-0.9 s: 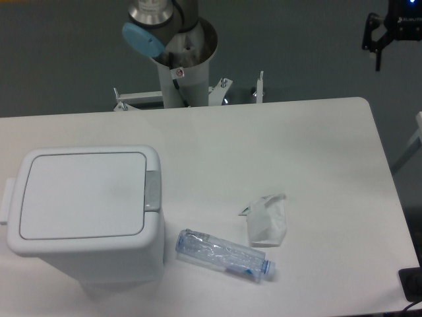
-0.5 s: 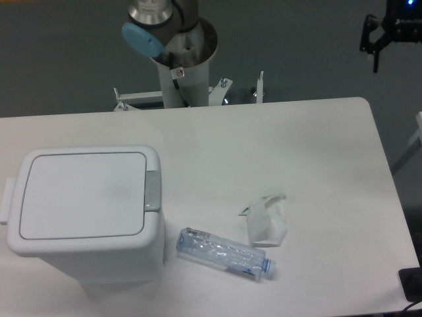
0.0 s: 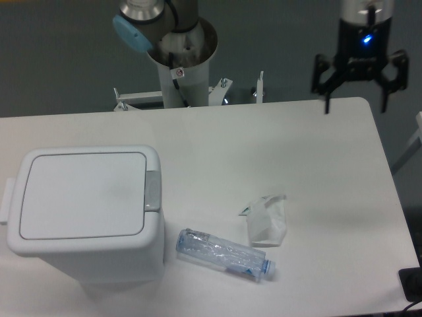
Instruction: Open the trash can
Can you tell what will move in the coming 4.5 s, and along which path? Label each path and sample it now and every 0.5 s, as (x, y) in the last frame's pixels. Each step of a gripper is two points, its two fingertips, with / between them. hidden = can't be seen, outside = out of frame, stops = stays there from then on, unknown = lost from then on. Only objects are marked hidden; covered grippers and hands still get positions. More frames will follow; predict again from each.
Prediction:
white trash can lid: (83, 195) (83, 195) (83, 195) (83, 195) (83, 195) (83, 195) (78, 194) (54, 185) (30, 176) (17, 172)
gripper: (385, 104)/(334, 107) (282, 157)/(233, 158) (231, 198)/(183, 196) (209, 204)/(161, 201) (202, 203)/(154, 200) (203, 202)/(156, 200) (205, 202)/(158, 200) (208, 201)/(160, 200) (335, 163)/(280, 170) (404, 132)/(351, 149)

